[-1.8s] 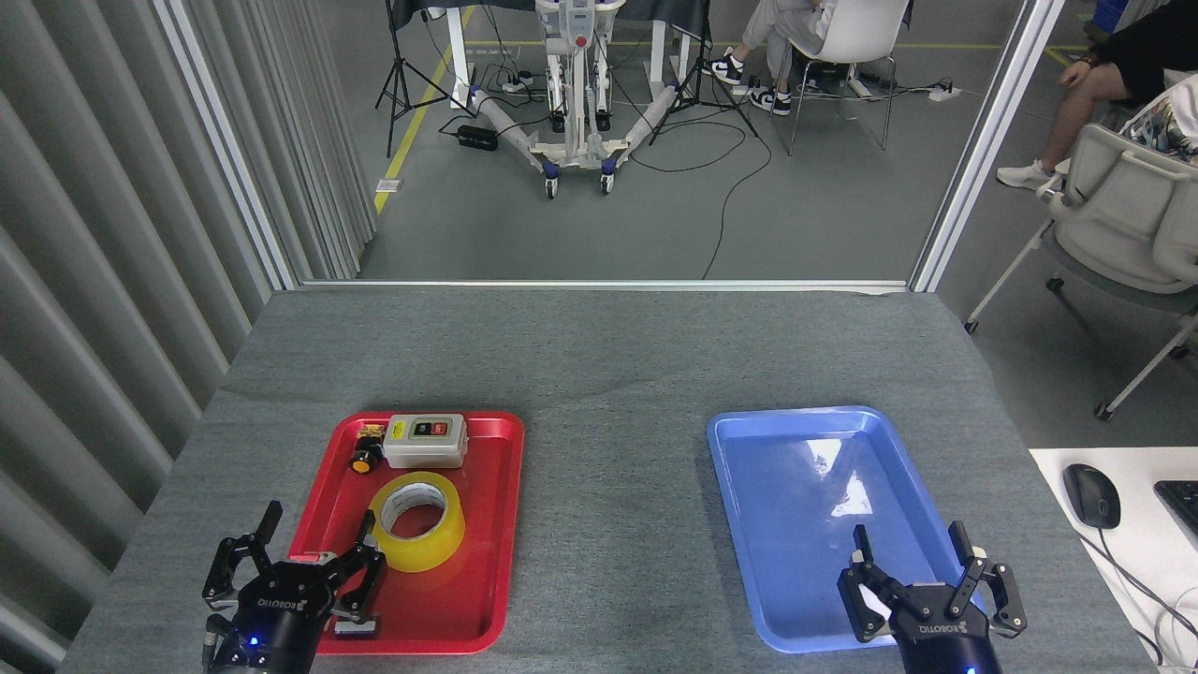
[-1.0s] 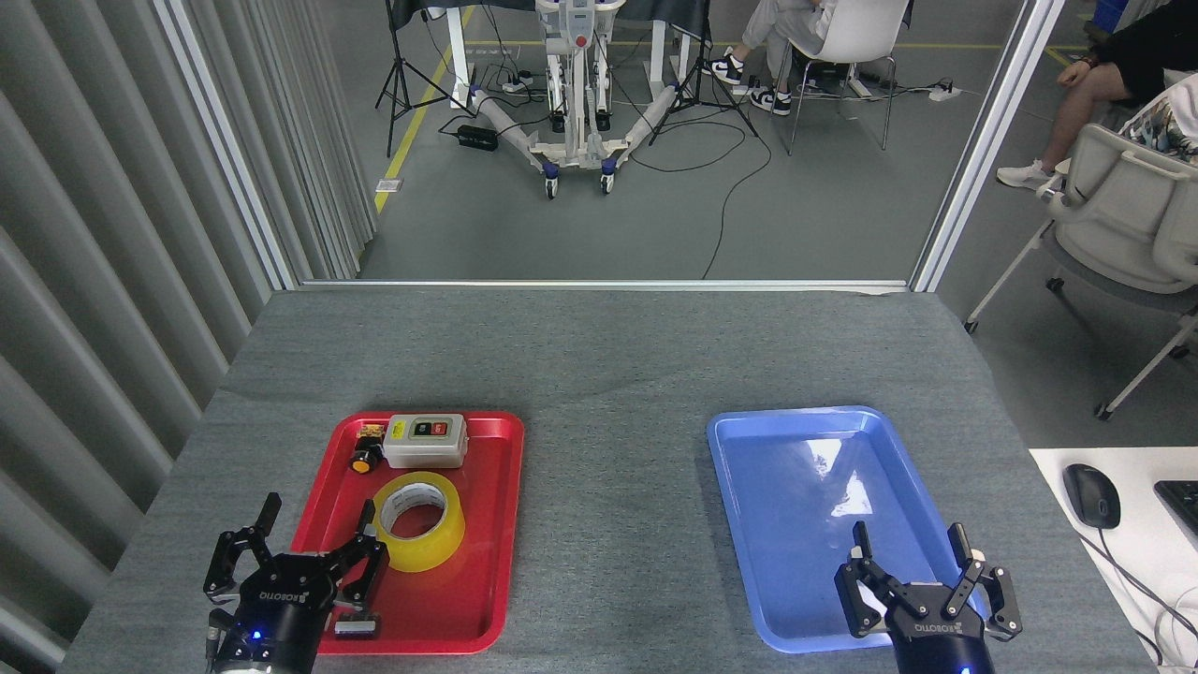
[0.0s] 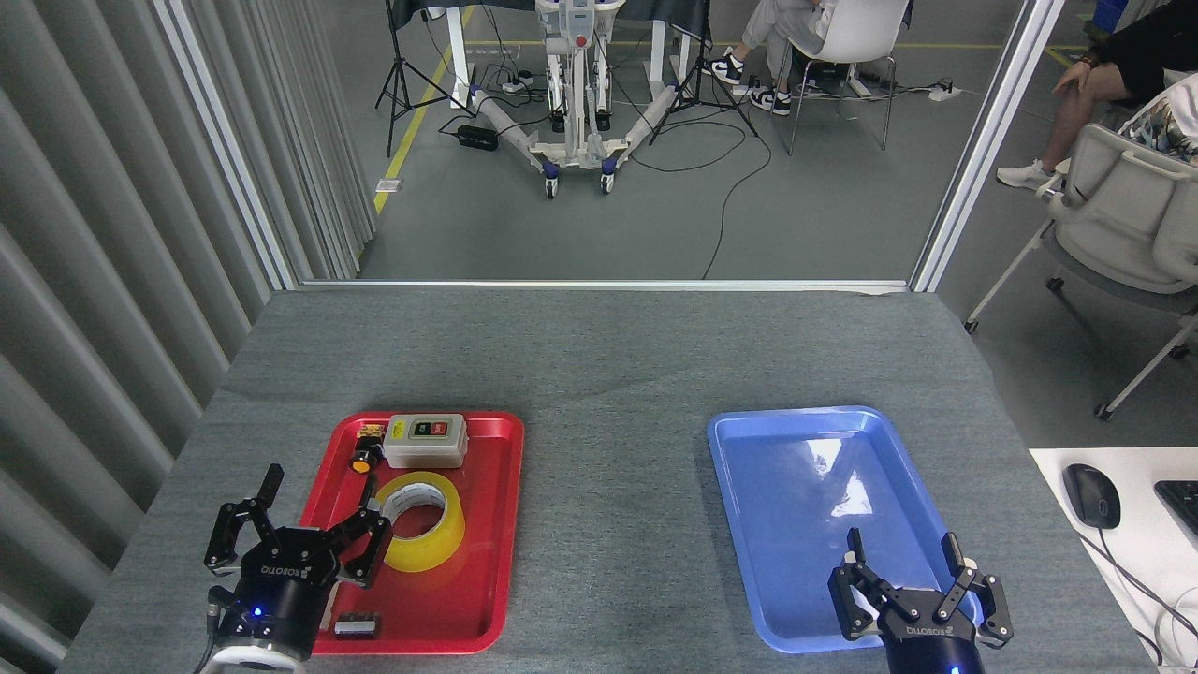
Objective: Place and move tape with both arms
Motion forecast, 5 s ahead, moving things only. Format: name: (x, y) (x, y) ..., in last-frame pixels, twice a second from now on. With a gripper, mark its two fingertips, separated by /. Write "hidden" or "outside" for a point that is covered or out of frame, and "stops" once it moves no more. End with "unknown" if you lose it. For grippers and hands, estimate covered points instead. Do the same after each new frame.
robot's left gripper: (278, 463)/(367, 470) (314, 452)/(402, 466) (368, 498)/(445, 517) (377, 493)/(447, 516) (366, 495)/(435, 503) (337, 483)/(407, 487) (319, 493)/(391, 497) (335, 522)/(409, 527) (371, 482)/(443, 477) (349, 483)/(414, 471) (338, 507)/(404, 496)
robot's right gripper: (944, 534)/(857, 530) (942, 535)/(854, 534) (937, 533)/(850, 533) (951, 533)/(862, 533) (952, 531)/(863, 534) (951, 530)/(863, 532) (949, 531)/(860, 533) (947, 520)/(858, 522) (942, 491)/(854, 492) stops

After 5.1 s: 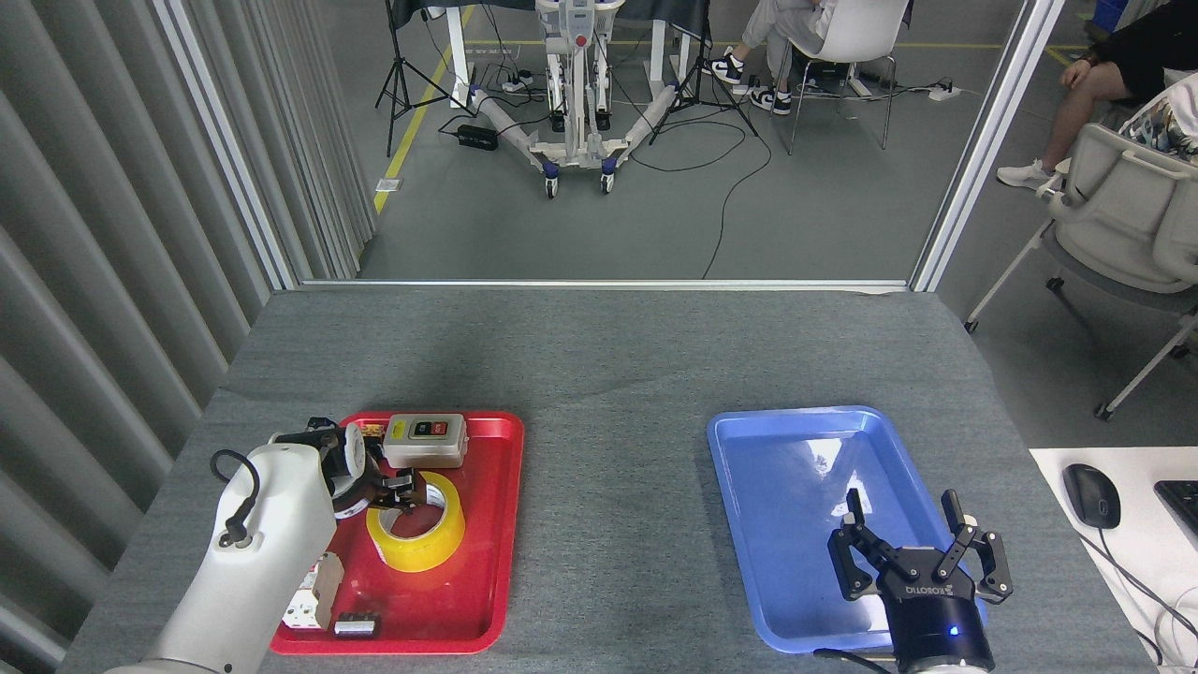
yellow tape roll: (416, 522) (416, 522) (416, 522) (416, 522) (434, 502) (487, 525) (554, 487) (658, 497) (677, 524) (663, 534) (656, 534)
robot's left gripper: (338, 512)/(405, 501) (340, 512)/(406, 502) (345, 521)/(398, 513) (363, 529)/(389, 526) (400, 511)/(400, 511) (457, 543)/(457, 543) (532, 521)/(532, 521) (666, 545)/(666, 545) (675, 570)/(675, 570) (660, 585)/(660, 585) (651, 580)/(651, 580)
robot's right gripper: (943, 493)/(855, 493) (946, 493)/(857, 492) (946, 493)/(858, 492) (941, 493)/(853, 492) (938, 495)/(851, 494) (938, 500)/(850, 499) (940, 502)/(852, 500) (949, 510)/(857, 518) (865, 512)/(795, 567) (776, 467)/(723, 534) (735, 458)/(686, 523)

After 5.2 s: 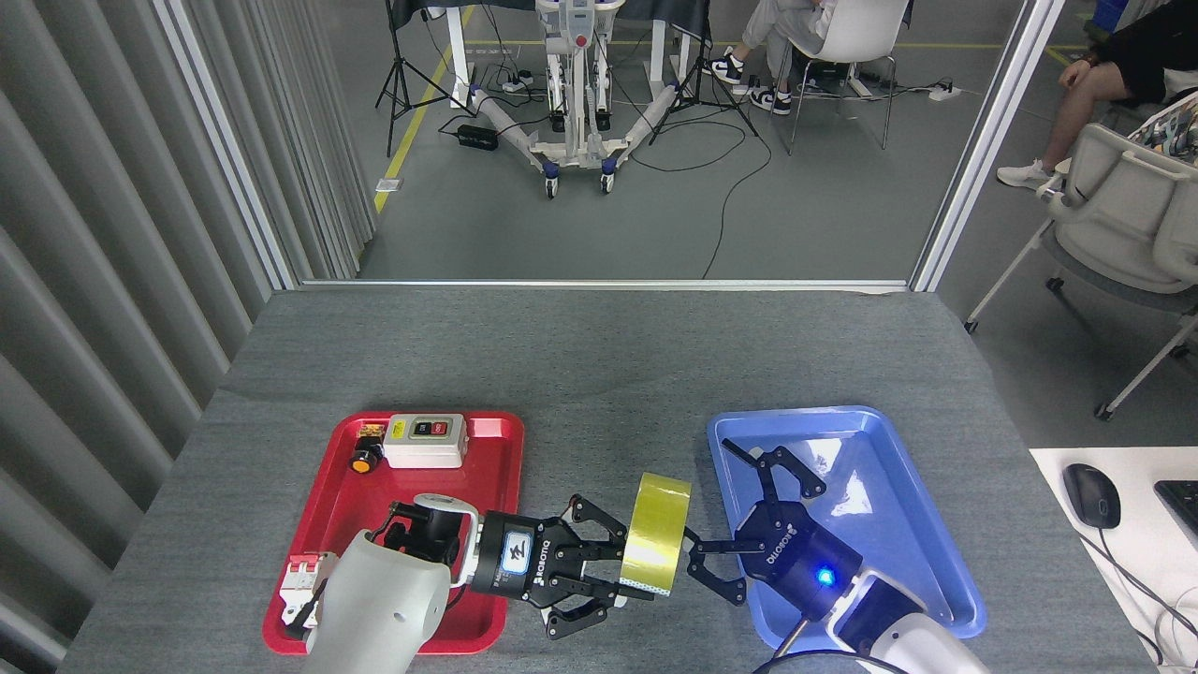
yellow tape roll: (655, 534) (663, 545) (655, 546) (648, 545) (643, 543) (642, 543) (644, 537) (656, 538) (729, 530) (835, 515) (879, 518)
robot's left gripper: (652, 583)/(652, 583) (661, 595)/(661, 595) (652, 596)/(652, 596) (645, 595)/(645, 595) (639, 595)/(639, 593) (629, 615)/(640, 575) (609, 635)/(634, 550) (569, 572)/(597, 512) (483, 512)/(522, 478) (439, 432)/(456, 392) (419, 421)/(423, 392)
robot's right gripper: (717, 447)/(669, 511) (685, 455)/(651, 504) (684, 470)/(655, 514) (679, 490)/(663, 514) (678, 483)/(660, 510) (669, 494)/(663, 502) (675, 492)/(670, 500) (689, 497)/(686, 502) (727, 494)/(723, 500) (881, 490)/(876, 492) (923, 529)/(917, 528)

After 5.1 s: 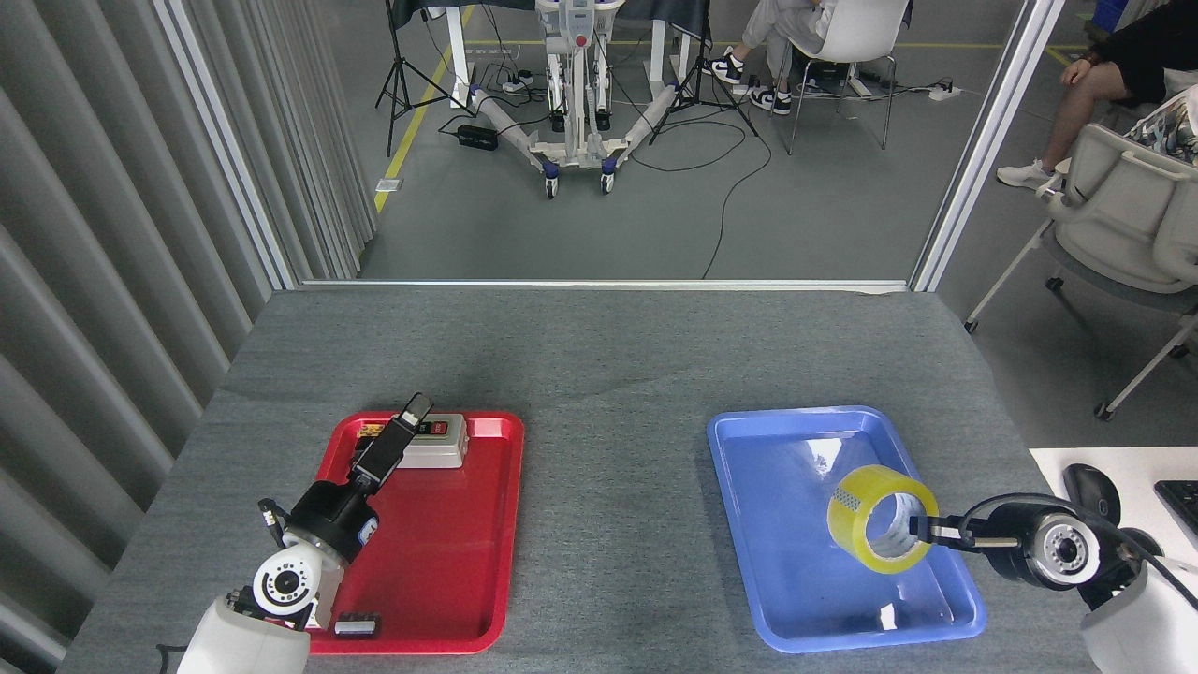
yellow tape roll: (884, 519) (859, 491) (847, 504) (837, 515) (838, 519) (835, 526) (827, 519) stops
robot's left gripper: (412, 424)/(428, 398) (342, 417)/(405, 423) (364, 454)/(428, 455) (402, 427)/(477, 439) (418, 417)/(493, 430) (423, 427)/(495, 440) (382, 430)/(455, 440) (367, 429)/(441, 438) (358, 433)/(431, 439) stops
robot's right gripper: (926, 525)/(921, 525) (901, 496)/(897, 495) (888, 503)/(884, 503) (881, 525)/(871, 523) (892, 532)/(862, 527) (888, 516)/(842, 511) (909, 467)/(858, 470) (946, 442)/(882, 452) (976, 488)/(893, 490) (966, 503)/(887, 492) (964, 490)/(885, 483)

